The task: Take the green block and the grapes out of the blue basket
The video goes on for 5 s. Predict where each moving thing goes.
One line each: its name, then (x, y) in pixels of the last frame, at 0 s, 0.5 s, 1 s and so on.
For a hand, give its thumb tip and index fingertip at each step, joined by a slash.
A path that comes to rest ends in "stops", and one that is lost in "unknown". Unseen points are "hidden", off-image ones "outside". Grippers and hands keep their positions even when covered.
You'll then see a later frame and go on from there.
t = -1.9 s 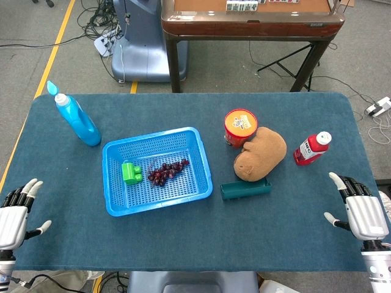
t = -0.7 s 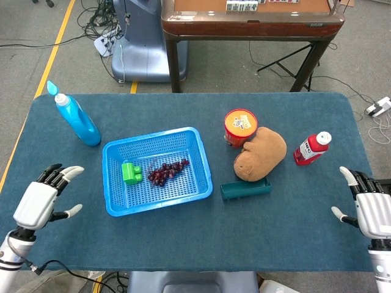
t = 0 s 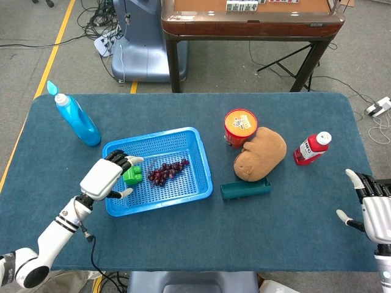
green toy block: (131, 173) (131, 173) (131, 173) (131, 173) (131, 173) (131, 173) (134, 173) (126, 169) (96, 164) (61, 170) (72, 176)
left robot hand: (132, 190)/(143, 159) (137, 184)/(150, 153) (130, 185)/(144, 156) (127, 185)/(139, 156) (127, 185)/(138, 157) (128, 185)/(137, 159) (130, 184)/(138, 159) (122, 181)/(129, 155) (94, 178)/(97, 150) (62, 183)/(61, 156) (70, 188)/(70, 161)
right robot hand: (337, 211)/(346, 170) (340, 212)/(351, 171) (342, 212)/(353, 172) (344, 213)/(355, 172) (344, 213)/(354, 172) (345, 213)/(356, 172) (346, 213)/(358, 172) (347, 213)/(359, 172) (344, 212)/(356, 171) (348, 209)/(360, 168) (348, 209)/(360, 167)

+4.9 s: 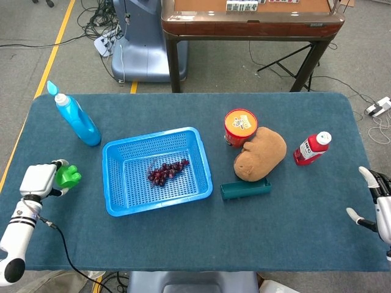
green toy block: (68, 176) (88, 176) stops
left robot hand: (68, 189)/(68, 163) (79, 187)/(80, 151) (66, 193)/(61, 155) (57, 197)/(49, 159) (57, 201)/(49, 162) (56, 205)/(49, 166) (55, 206)/(47, 167) (54, 206)/(45, 168) (51, 206)/(41, 168) stops
right robot hand: (347, 209)/(359, 167) (351, 210)/(364, 168) (324, 209)/(326, 168) (284, 206)/(274, 167) (229, 191)/(209, 157) (187, 180)/(164, 149) (173, 179)/(152, 151) (167, 183)/(147, 157) (168, 185)/(148, 161) (167, 181)/(153, 163) (164, 178)/(153, 164)

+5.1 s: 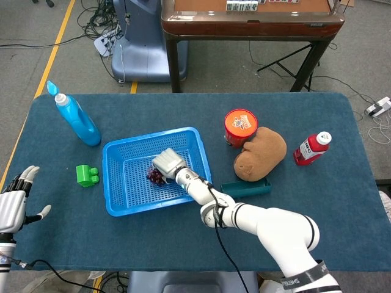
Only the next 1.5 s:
bunch of dark red grapes: (165, 173) (166, 164) (216, 157) (221, 174)
right robot hand: (164, 178)/(153, 164) (167, 167)/(157, 151) (216, 161)/(208, 143) (231, 162)/(215, 132)

